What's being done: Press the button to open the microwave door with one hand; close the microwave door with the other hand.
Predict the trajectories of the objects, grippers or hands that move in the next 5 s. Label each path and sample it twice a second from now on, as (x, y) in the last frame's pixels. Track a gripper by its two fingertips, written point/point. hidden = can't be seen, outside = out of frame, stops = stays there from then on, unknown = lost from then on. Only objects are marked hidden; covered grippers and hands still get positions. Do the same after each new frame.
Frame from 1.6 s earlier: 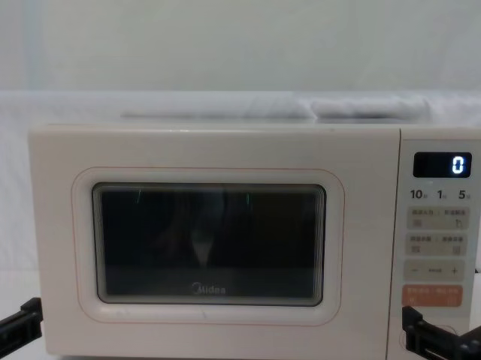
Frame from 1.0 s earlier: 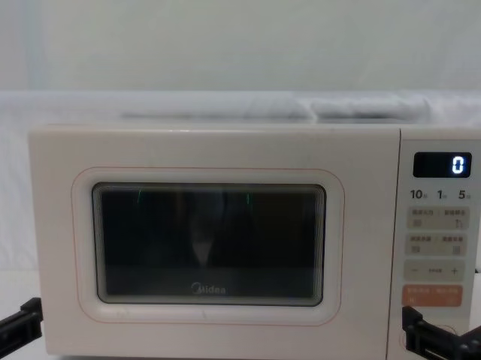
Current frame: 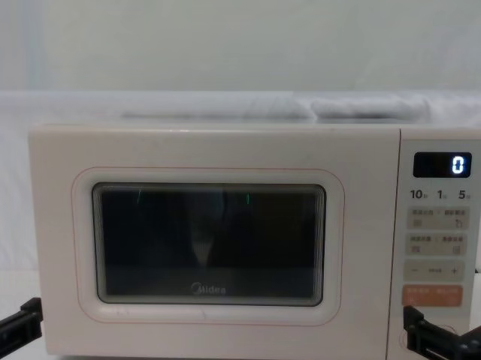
right gripper: (406, 318)/(411, 315) (423, 315)/(430, 312) (440, 312)/(449, 309) (446, 310)/(455, 308) (439, 331)/(448, 328) (429, 345)/(437, 343) (413, 354)/(421, 352) (415, 346)/(423, 344) (429, 340)/(436, 337) stops

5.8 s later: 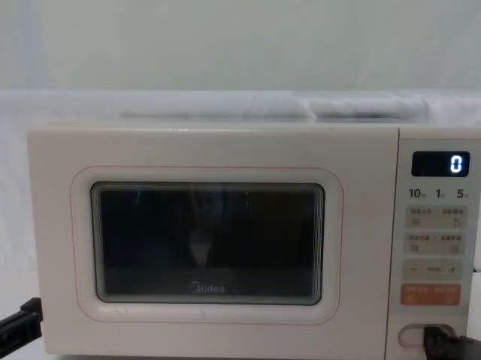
cream microwave door with window: (213, 241) (218, 251) (114, 251) (31, 251) stops
right gripper: (426, 337)/(434, 335) (420, 335)/(428, 332) (425, 337)/(433, 335) (433, 340)/(442, 338) (454, 343)/(462, 340) outside outside outside outside outside outside

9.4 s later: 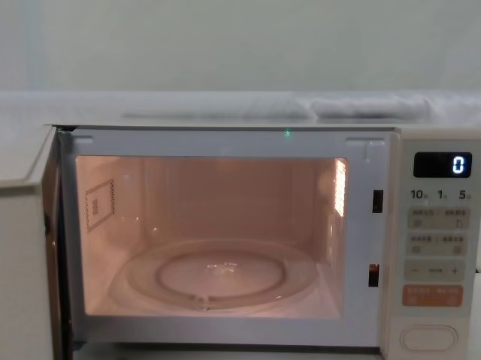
cream microwave door with window: (29, 251) (29, 251) (29, 251) (77, 255) (186, 258) (215, 254) (218, 251) (221, 248) (220, 245) (217, 243) (215, 242)
left gripper: outside outside outside (23, 210)/(26, 216) (153, 228)/(160, 233) (278, 218)/(285, 223) (301, 196)/(309, 200) (326, 175)/(334, 179) (354, 162)/(362, 166) (356, 157)/(363, 160) (352, 150)/(359, 153)

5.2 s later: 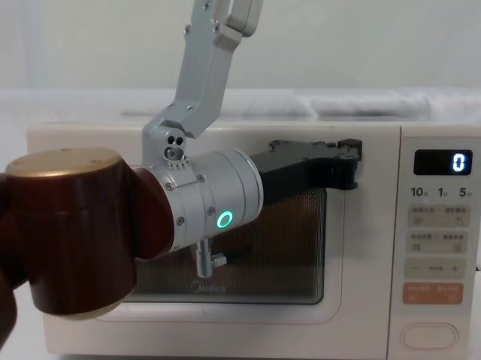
left gripper: (352, 148)/(359, 151) (361, 152)/(369, 156) (320, 187)/(328, 190) outside outside outside outside outside outside (6, 312)/(9, 315) (18, 312)/(23, 315)

